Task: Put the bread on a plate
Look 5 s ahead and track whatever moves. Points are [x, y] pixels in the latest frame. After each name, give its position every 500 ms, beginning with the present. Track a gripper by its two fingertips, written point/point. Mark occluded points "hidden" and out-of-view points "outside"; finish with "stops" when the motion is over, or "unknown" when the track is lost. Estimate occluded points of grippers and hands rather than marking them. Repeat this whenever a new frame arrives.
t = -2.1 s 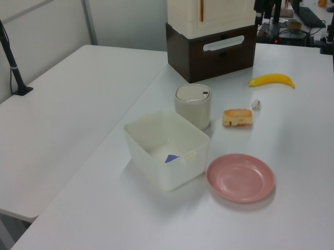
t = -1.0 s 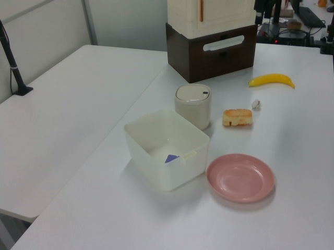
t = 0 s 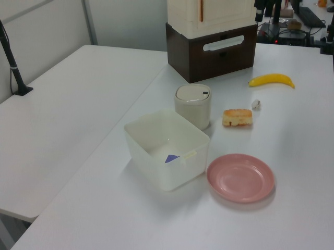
gripper: [267, 16]/[258, 21] [267, 16]/[258, 21] [268, 16]/[257, 21] [273, 10]/[262, 15] [274, 9]/[264, 14] [267, 21]/[260, 31] [252, 54]/[247, 66] [243, 74]/[240, 88] [243, 95]/[242, 110] [243, 105]/[243, 120] [244, 115]/[244, 123]

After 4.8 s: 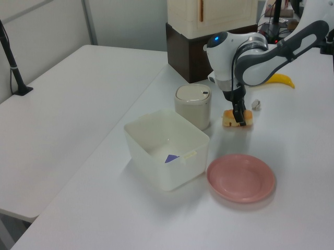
golden bread piece: [237, 118] [237, 119] [240, 118] [251, 140] [259, 159] [255, 172] [253, 178] stops
gripper: [244, 111]/[243, 124] [243, 118]/[243, 121] [245, 113]/[246, 115] [256, 137]/[257, 139] [259, 141]/[261, 150] [254, 129]/[258, 151] [245, 73]/[237, 88] [264, 20]/[249, 27] [273, 8]/[258, 12] [280, 6]/[269, 11] [279, 6]/[269, 11]

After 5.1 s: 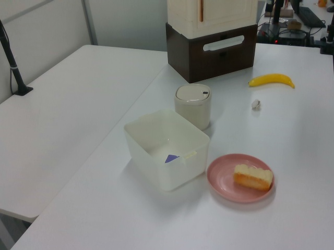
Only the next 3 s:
gripper: [279, 6]/[269, 11] [278, 7]/[268, 13] [271, 16]/[260, 21] [268, 20]/[257, 25] [268, 16]/[257, 21] [264, 16]/[252, 20] [263, 16]/[251, 21]

